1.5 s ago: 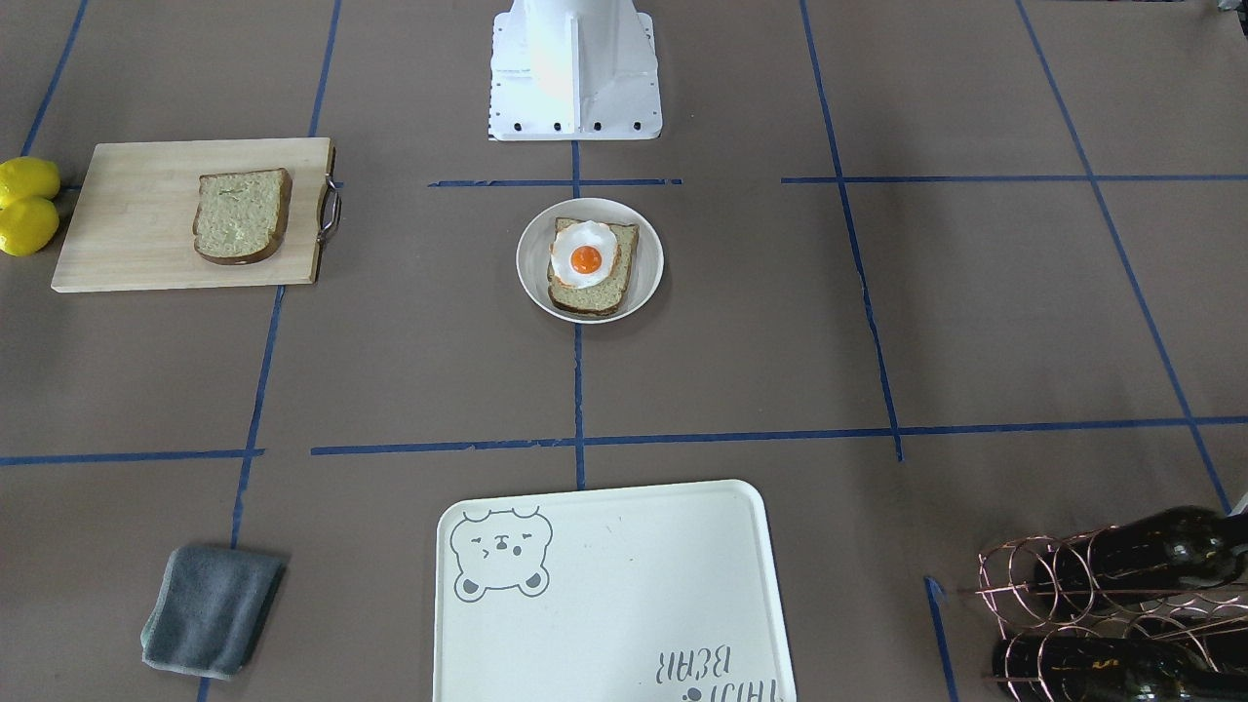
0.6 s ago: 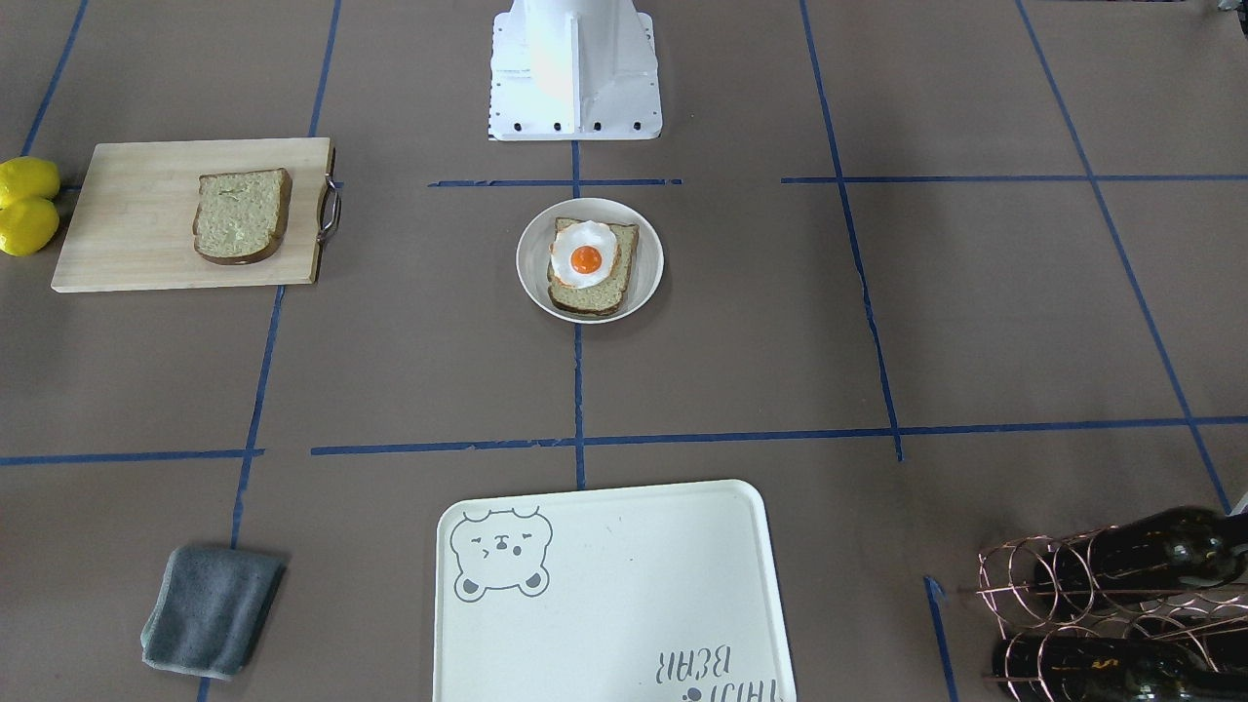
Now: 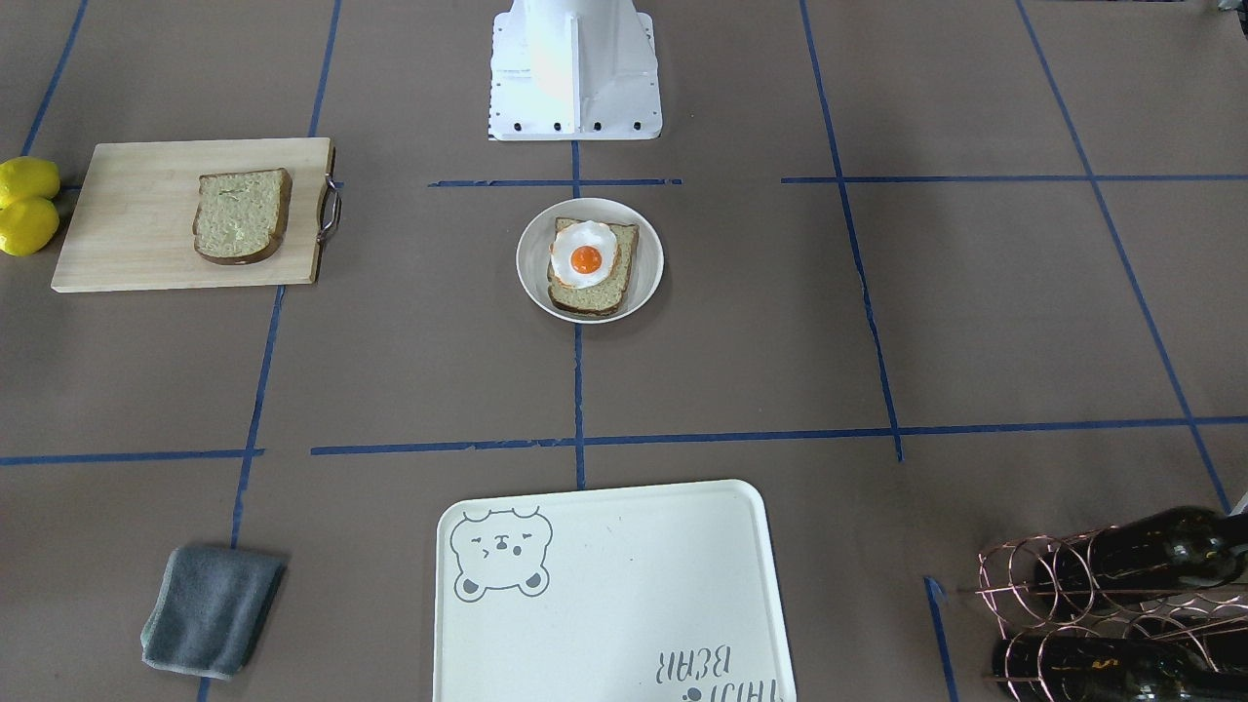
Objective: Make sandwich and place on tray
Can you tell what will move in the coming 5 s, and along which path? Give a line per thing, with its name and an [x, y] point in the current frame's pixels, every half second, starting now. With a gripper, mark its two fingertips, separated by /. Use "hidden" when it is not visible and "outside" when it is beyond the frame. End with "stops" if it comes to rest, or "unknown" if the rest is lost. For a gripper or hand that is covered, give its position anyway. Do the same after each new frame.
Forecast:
robot's right gripper: outside outside [2, 195]/outside [132, 203]/[72, 211] [202, 203]/[147, 211] [225, 209]/[173, 217] [219, 214]/[177, 221] [215, 217]/[182, 222] [218, 216]/[189, 220] [211, 216]/[203, 218] [214, 210]/[207, 211]

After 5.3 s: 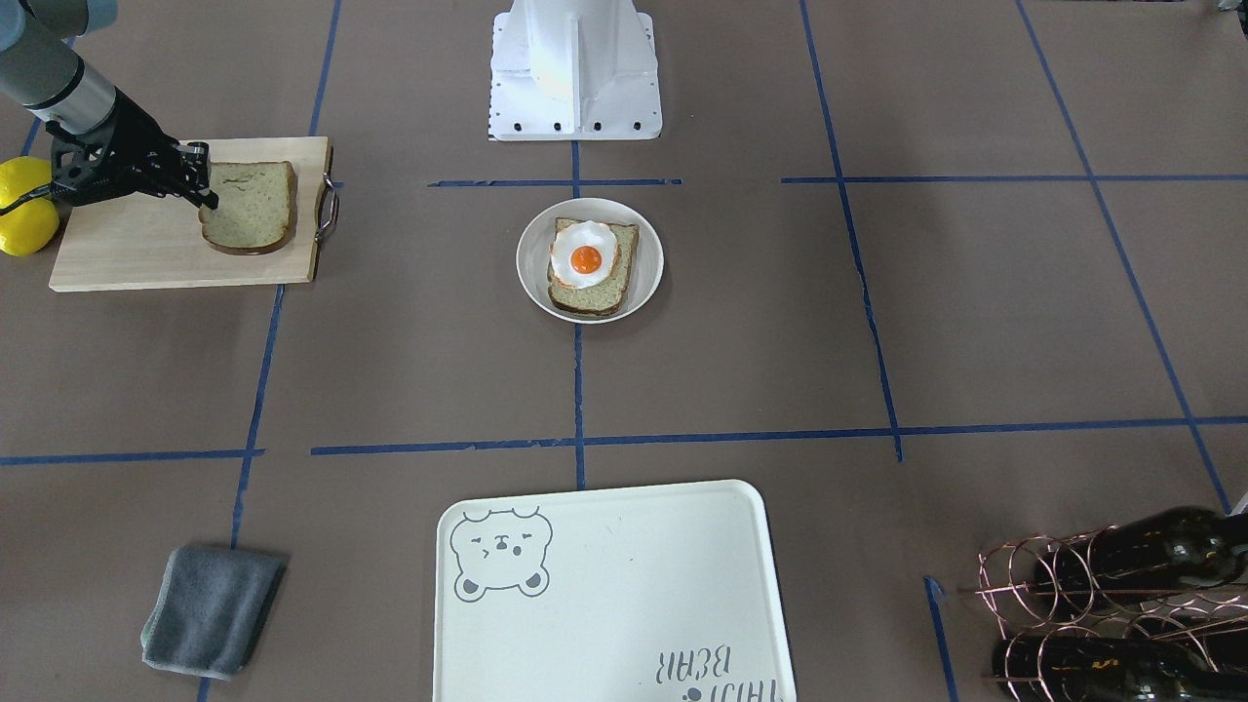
plain bread slice: [250, 207] [297, 197] [408, 208] [559, 231] [589, 242] stops
robot's left gripper: outside outside outside outside outside outside outside outside/[1232, 193] [1083, 247]/[1023, 213] [803, 255]/[753, 231] [672, 251]/[638, 241]
robot's right gripper: [217, 206]/[211, 207] [248, 186]/[244, 187] [379, 215]/[375, 217] [532, 229]/[528, 230] [562, 242]/[557, 242] [565, 241]/[561, 241] [571, 241]/[553, 242] [554, 227]/[500, 230] [395, 237]/[341, 237] [228, 229]/[173, 236] [194, 223]/[138, 232]

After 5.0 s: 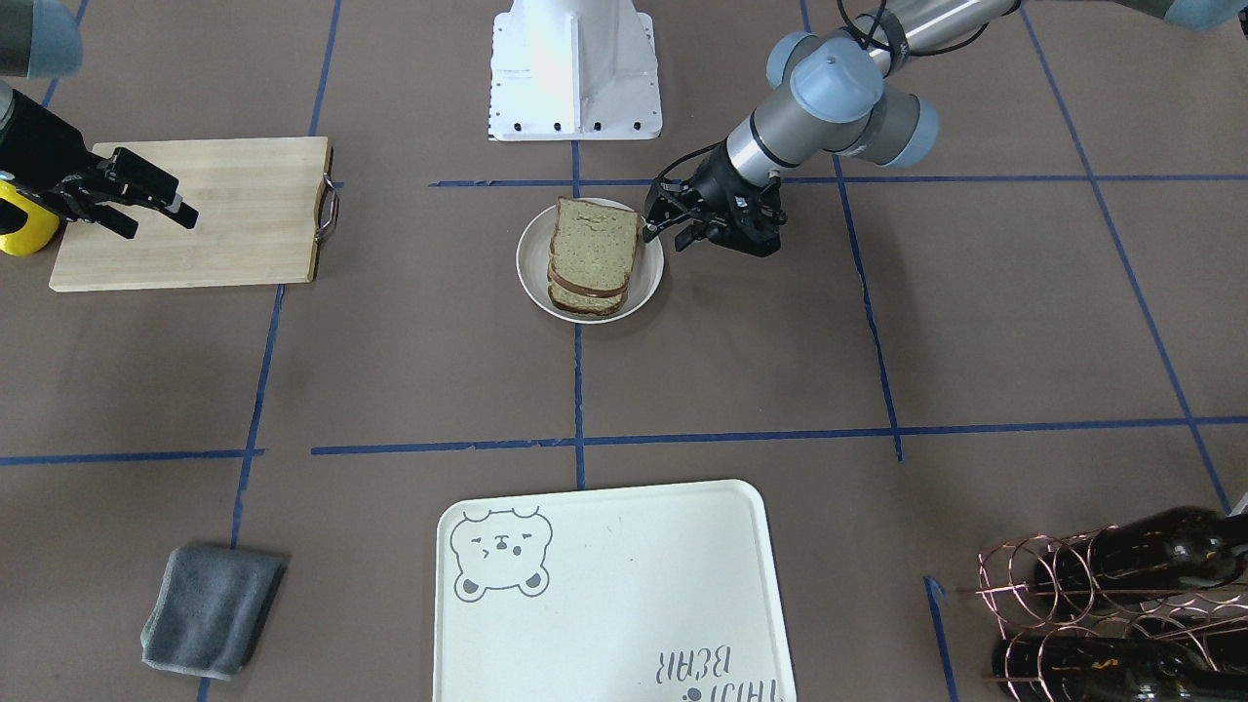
plain bread slice: [595, 248] [595, 248] [595, 248] [593, 248] [589, 248] [586, 288] [583, 358] [584, 432] [613, 539] [617, 579] [618, 599]
round white plate: [589, 259] [589, 259] [589, 259] [587, 260] [584, 261] [583, 302] [582, 372] [584, 446] [613, 555] [617, 595] [617, 613]
bread slice with fried egg: [591, 265] [591, 265] [591, 265] [589, 266] [586, 267] [585, 308] [585, 379] [588, 454] [617, 563] [621, 603] [621, 621]
robot's left gripper: [673, 250]/[639, 240] [671, 260]/[642, 255] [666, 267]/[640, 264] [658, 268]/[638, 265] [648, 265]/[645, 265] [638, 261]/[635, 261] [642, 302]/[640, 302] [650, 421]/[648, 421] [676, 517]/[674, 519] [681, 554]/[679, 555] [678, 575]/[676, 577]

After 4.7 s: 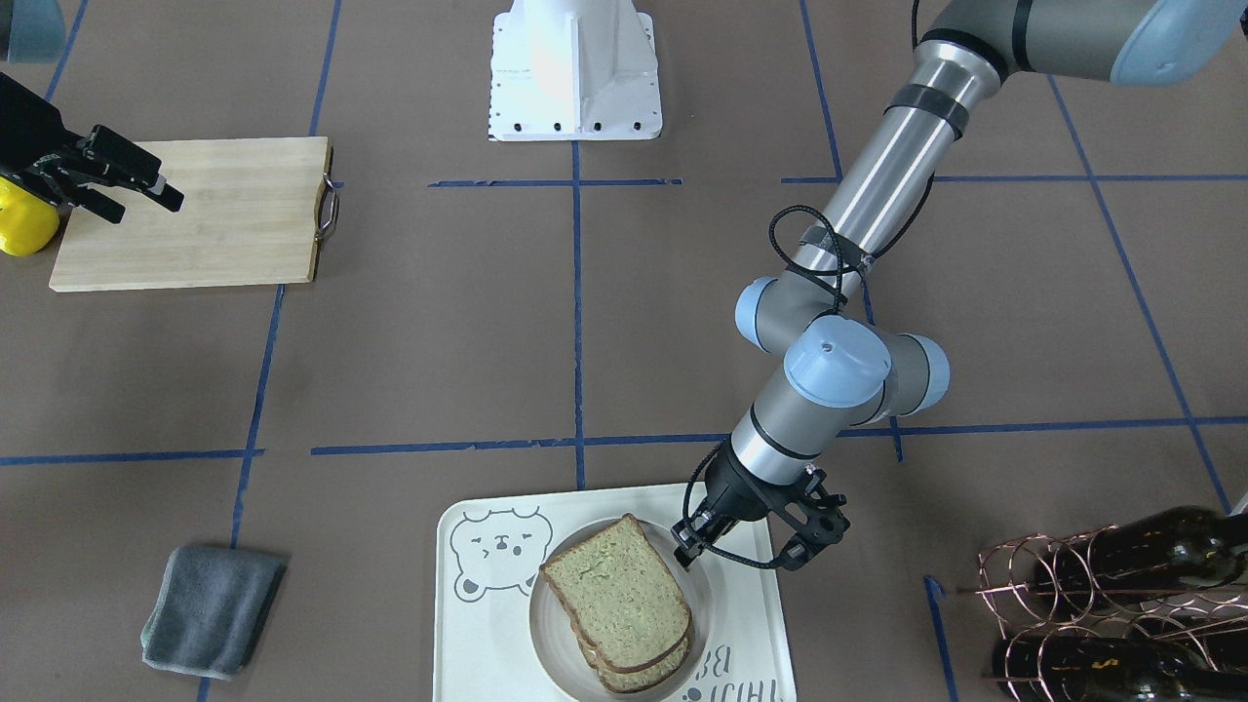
robot's left gripper: [681, 566]/[678, 568] [676, 577]/[673, 578] [677, 569]/[659, 580] [756, 500]/[695, 511] [902, 408]/[831, 389] [1131, 356]/[1052, 325] outside outside outside outside outside
robot's right gripper: [180, 206]/[124, 217] [176, 206]/[121, 216] [172, 207]/[117, 216] [135, 213]/[81, 218] [31, 213]/outside outside outside outside outside outside outside

